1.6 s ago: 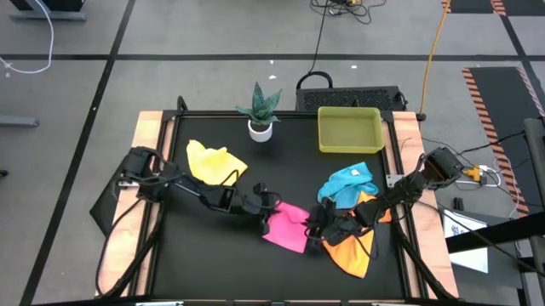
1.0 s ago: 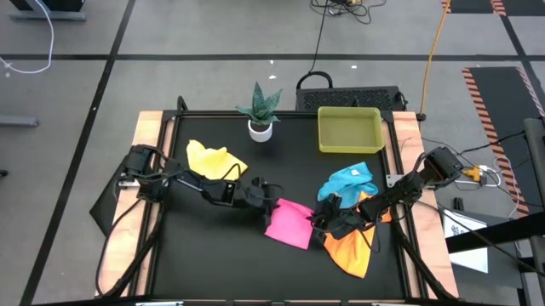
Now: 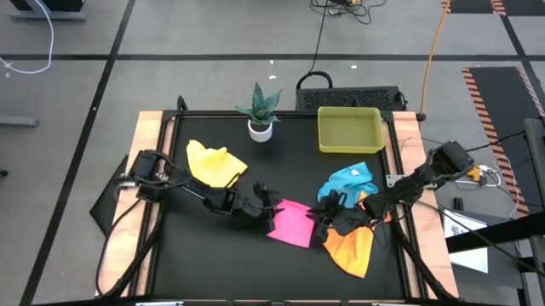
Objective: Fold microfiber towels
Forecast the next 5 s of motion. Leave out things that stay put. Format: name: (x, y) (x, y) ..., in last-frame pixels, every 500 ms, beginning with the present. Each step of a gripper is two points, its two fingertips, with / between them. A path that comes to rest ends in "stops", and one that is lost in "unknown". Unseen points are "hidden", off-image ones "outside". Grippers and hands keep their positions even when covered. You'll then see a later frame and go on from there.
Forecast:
left gripper: (284, 208)/(282, 211) (280, 209)/(279, 212) (277, 213)/(276, 216) (274, 220)/(274, 226) (271, 227)/(272, 236) (269, 223)/(270, 230) (269, 217)/(267, 221) (268, 212)/(266, 215) (268, 211)/(266, 213) (281, 206)/(282, 215) (269, 216)/(267, 218)
right gripper: (307, 210)/(307, 217) (303, 214)/(303, 218) (300, 217)/(301, 219) (298, 216)/(299, 219) (297, 216)/(298, 219) (295, 217)/(296, 220) (294, 219)/(295, 222) (294, 216)/(295, 219) (295, 207)/(295, 210) (290, 230)/(291, 233) (299, 224)/(301, 227)

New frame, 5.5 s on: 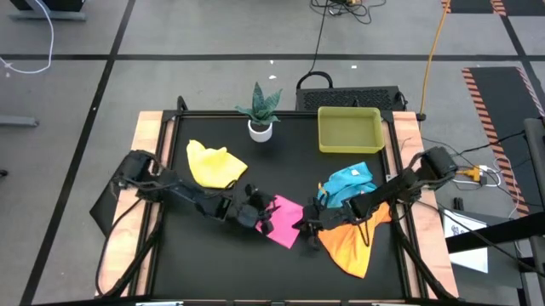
pink microfiber towel: (281, 222) (282, 224) (280, 227) (277, 229) (275, 229) (270, 225) (270, 225) (272, 226) stops
left gripper: (280, 206)/(278, 209) (278, 214)/(275, 218) (273, 219)/(271, 223) (268, 224)/(266, 228) (261, 228)/(260, 233) (252, 228)/(252, 236) (259, 218)/(256, 229) (263, 214)/(260, 220) (256, 228)/(261, 237) (263, 228)/(264, 238) (264, 227)/(263, 235)
right gripper: (292, 225)/(293, 228) (293, 230)/(294, 233) (297, 220)/(298, 223) (298, 213)/(299, 217) (292, 219)/(293, 221) (292, 215)/(292, 219) (289, 226)/(287, 233) (287, 236)/(285, 242) (283, 241)/(281, 245) (275, 237)/(273, 240) (278, 237)/(276, 240)

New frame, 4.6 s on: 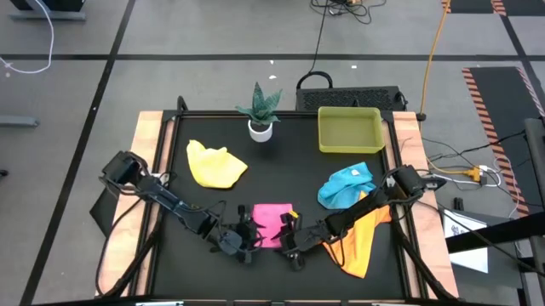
pink microfiber towel: (273, 226) (276, 226) (279, 225) (281, 229) (282, 230) (281, 231) (276, 235) (269, 238) (258, 242) (247, 245) (245, 245)
left gripper: (265, 227)/(265, 237) (263, 227)/(263, 235) (262, 226)/(261, 233) (263, 236)/(267, 242) (266, 240)/(270, 245) (266, 240)/(269, 244) (261, 242)/(265, 245) (253, 245)/(256, 248) (239, 251)/(242, 254) (228, 253)/(231, 260) (228, 252)/(232, 262)
right gripper: (273, 236)/(272, 239) (279, 237)/(277, 240) (284, 239)/(282, 241) (288, 241)/(286, 244) (294, 242)/(292, 245) (295, 239)/(294, 241) (294, 236)/(292, 240) (285, 224)/(286, 232) stops

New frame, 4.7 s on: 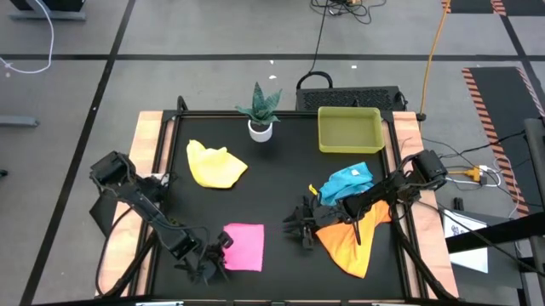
pink microfiber towel: (243, 247) (247, 245) (251, 243) stops
left gripper: (224, 253)/(227, 263) (230, 250)/(234, 261) (237, 248)/(242, 259) (244, 245)/(249, 258) (244, 245)/(248, 258) (244, 245)/(248, 258) (240, 248)/(244, 260) (240, 248)/(244, 260) (246, 239)/(250, 251) (243, 247)/(248, 258) (239, 247)/(242, 255)
right gripper: (283, 221)/(284, 231) (283, 222)/(284, 232) (283, 222)/(284, 232) (283, 223)/(284, 233) (282, 224)/(284, 234) (282, 225)/(284, 235) (274, 227)/(275, 237) (267, 228)/(262, 238) (267, 229)/(263, 238) (262, 229)/(259, 234) (259, 224)/(258, 227)

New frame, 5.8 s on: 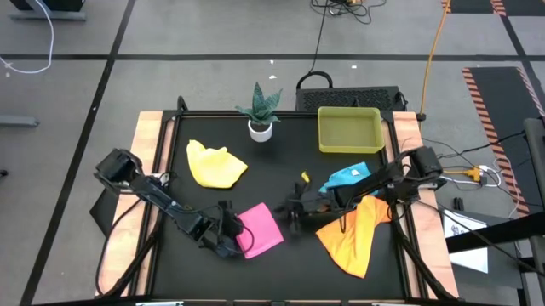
pink microfiber towel: (257, 230) (257, 229) (259, 225) (262, 220) (264, 221) (265, 223) (266, 225) (265, 226) (264, 225) (265, 224) (268, 227)
left gripper: (238, 233)/(239, 240) (251, 221)/(250, 228) (254, 216)/(251, 222) (249, 216)/(248, 220) (251, 214)/(246, 221) (253, 212)/(244, 223) (256, 210)/(243, 224) (263, 223)/(250, 236) (258, 224)/(250, 234) (251, 220)/(247, 227) (257, 221)/(254, 228)
right gripper: (273, 209)/(278, 219) (271, 221)/(270, 235) (273, 226)/(269, 240) (279, 228)/(273, 238) (280, 229)/(274, 237) (279, 230)/(274, 236) (279, 230)/(274, 235) (277, 230)/(272, 234) (273, 227)/(269, 231) stops

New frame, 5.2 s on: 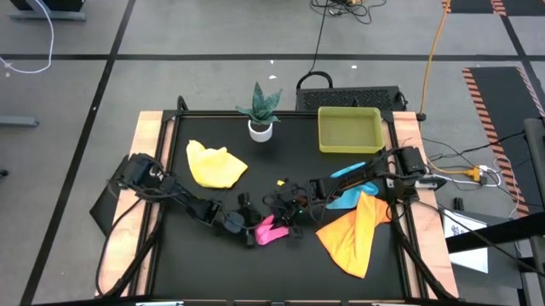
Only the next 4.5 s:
left gripper: (260, 222)/(256, 228) (259, 225)/(256, 229) (260, 232)/(260, 235) (261, 232)/(261, 235) (261, 229)/(261, 231) (268, 224)/(267, 227) (266, 223)/(265, 226) (262, 223)/(261, 227) (261, 224)/(258, 228) (258, 226)/(256, 232)
right gripper: (272, 224)/(270, 229) (270, 221)/(268, 227) (267, 218)/(266, 225) (265, 209)/(271, 213) (286, 243)/(290, 248) (283, 245)/(291, 256) (280, 247)/(284, 254) (281, 244)/(283, 246) (279, 234)/(281, 237) (278, 233)/(280, 235)

